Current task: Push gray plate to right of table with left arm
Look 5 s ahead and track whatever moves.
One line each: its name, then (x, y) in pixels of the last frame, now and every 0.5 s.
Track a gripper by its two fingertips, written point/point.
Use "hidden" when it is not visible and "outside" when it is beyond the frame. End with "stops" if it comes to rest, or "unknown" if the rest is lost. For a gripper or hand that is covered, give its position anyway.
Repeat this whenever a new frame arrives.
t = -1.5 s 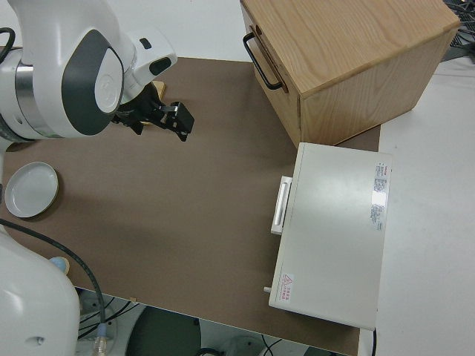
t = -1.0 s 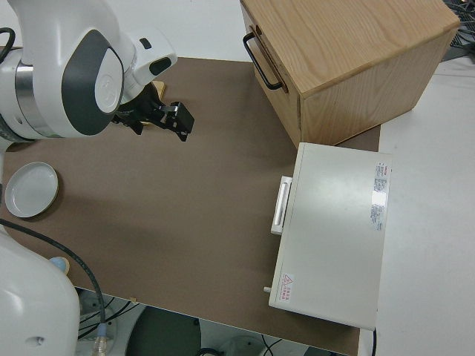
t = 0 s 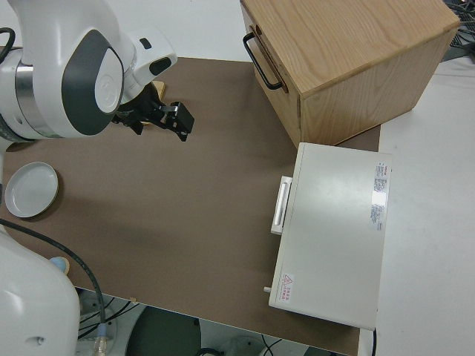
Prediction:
left gripper: outside outside outside outside outside outside (9, 185)/(0, 200) (12, 187)/(0, 202) (15, 190)/(1, 204) stops

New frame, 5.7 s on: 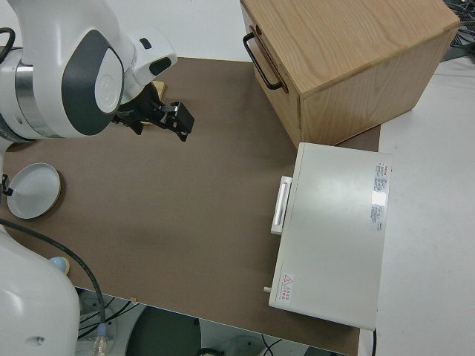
gray plate: (34, 191) (42, 194) (51, 197) (59, 200) (72, 203) (84, 205) (95, 206) (110, 208) (124, 210) (133, 210) (139, 210)
left gripper: (12, 193)/(9, 195) (20, 195)/(17, 197) (29, 197)/(26, 200) (37, 200)/(35, 202) (49, 205)/(47, 207) (60, 210)/(58, 212) (70, 212)/(68, 214) (85, 216)/(83, 219) (99, 221)/(97, 223) (108, 222)/(106, 225) (115, 223)/(112, 226)

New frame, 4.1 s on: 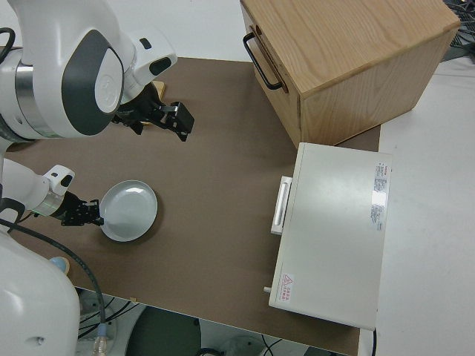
gray plate: (128, 211) (135, 210) (141, 209) stops
left gripper: (103, 222)/(101, 224) (110, 222)/(107, 225) (117, 223)/(114, 226) (124, 219)/(111, 228) (128, 214)/(106, 229) outside outside outside outside outside outside

